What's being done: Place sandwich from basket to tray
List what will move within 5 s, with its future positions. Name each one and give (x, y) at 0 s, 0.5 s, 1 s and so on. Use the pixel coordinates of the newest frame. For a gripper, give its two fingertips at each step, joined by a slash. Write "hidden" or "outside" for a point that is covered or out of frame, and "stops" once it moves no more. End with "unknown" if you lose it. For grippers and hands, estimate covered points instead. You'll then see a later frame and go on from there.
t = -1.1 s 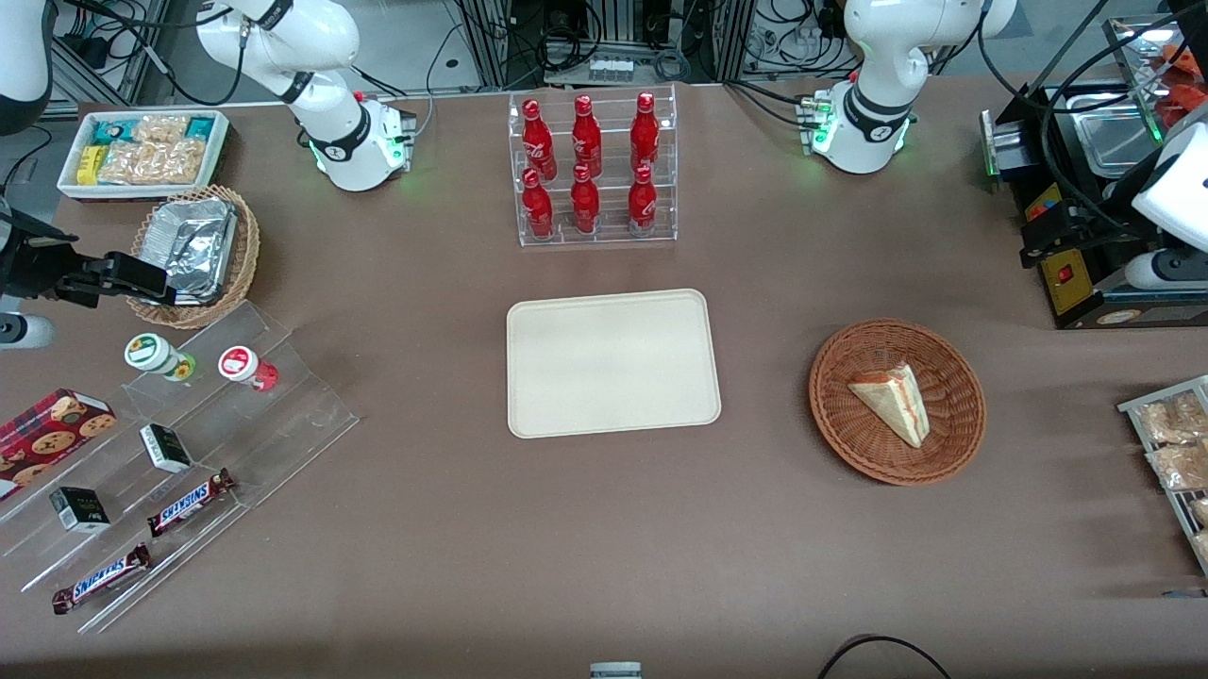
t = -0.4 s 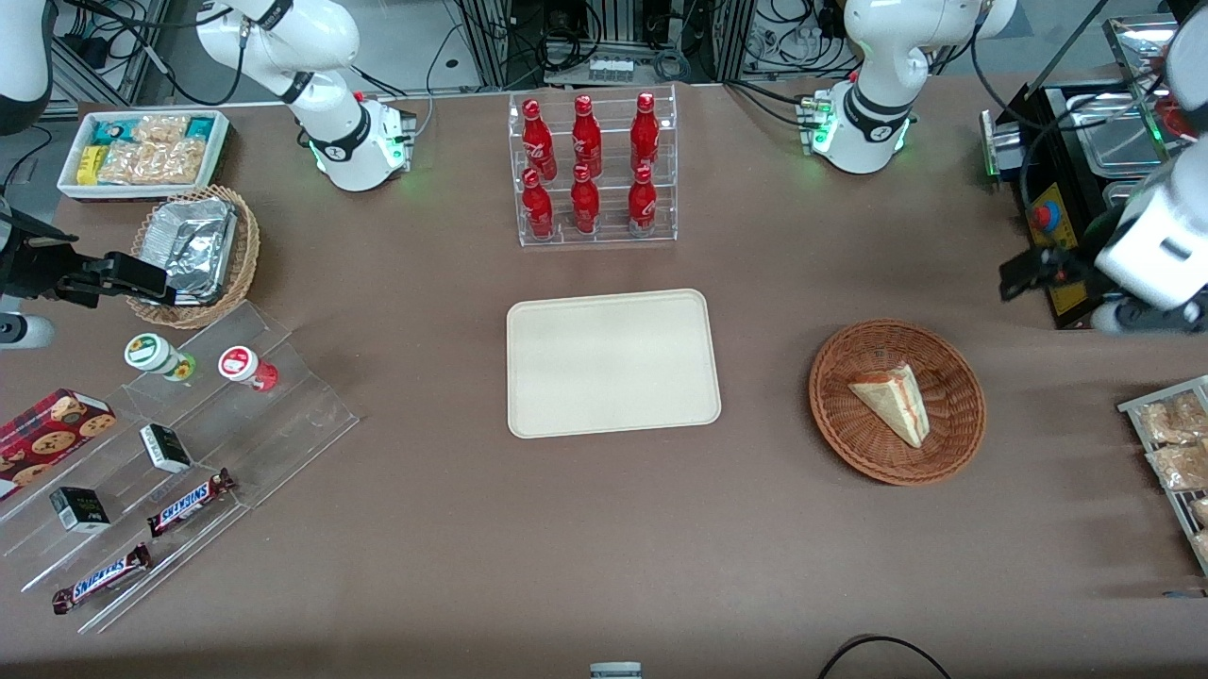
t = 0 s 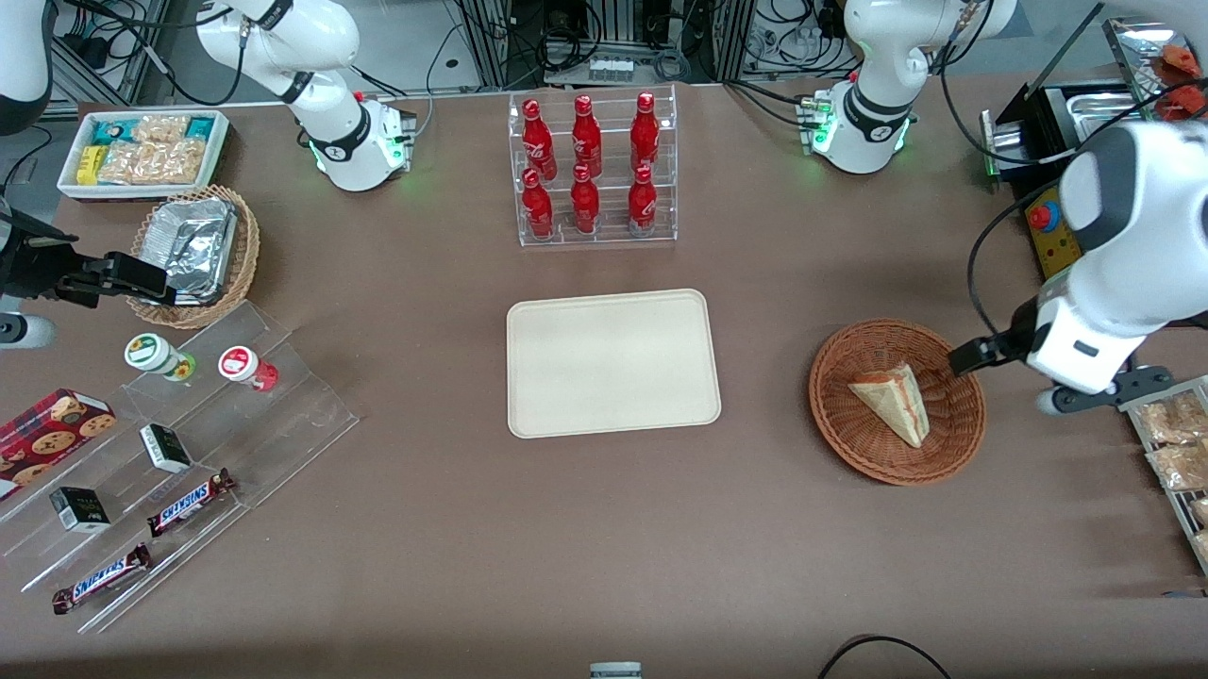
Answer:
triangular sandwich: (895, 402) (895, 402) (895, 402) (898, 401) (901, 401) (899, 399) (793, 385) (665, 364) (620, 371) (610, 358) (610, 358)
gripper: (957, 370)/(1019, 354) (913, 397)/(959, 371) (885, 394)/(926, 367) (876, 397)/(916, 371) (883, 395)/(900, 383) (895, 379)/(904, 374) (786, 353)/(797, 351) (657, 336)/(668, 336) (615, 348)/(624, 348) (605, 337)/(614, 337) (595, 337)/(623, 337)

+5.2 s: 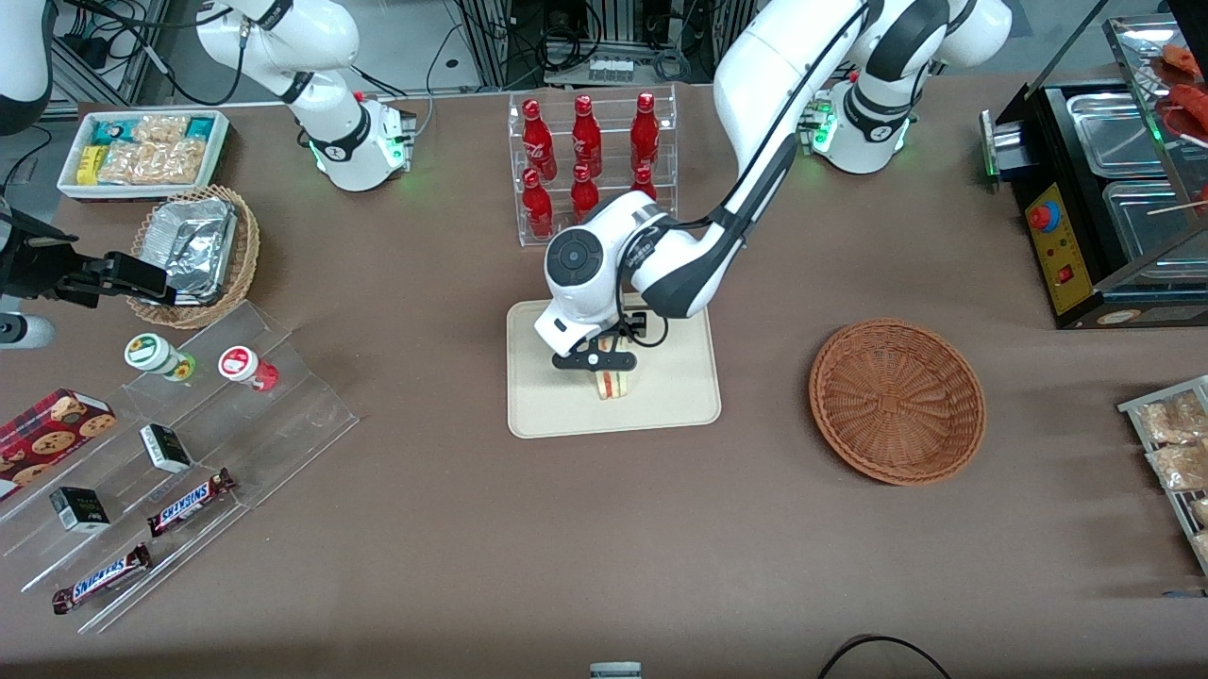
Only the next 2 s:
gripper: (588, 337)/(628, 337) (617, 335)/(676, 326) (770, 305)/(842, 290) (906, 270)/(985, 264) (978, 268)/(1059, 265)

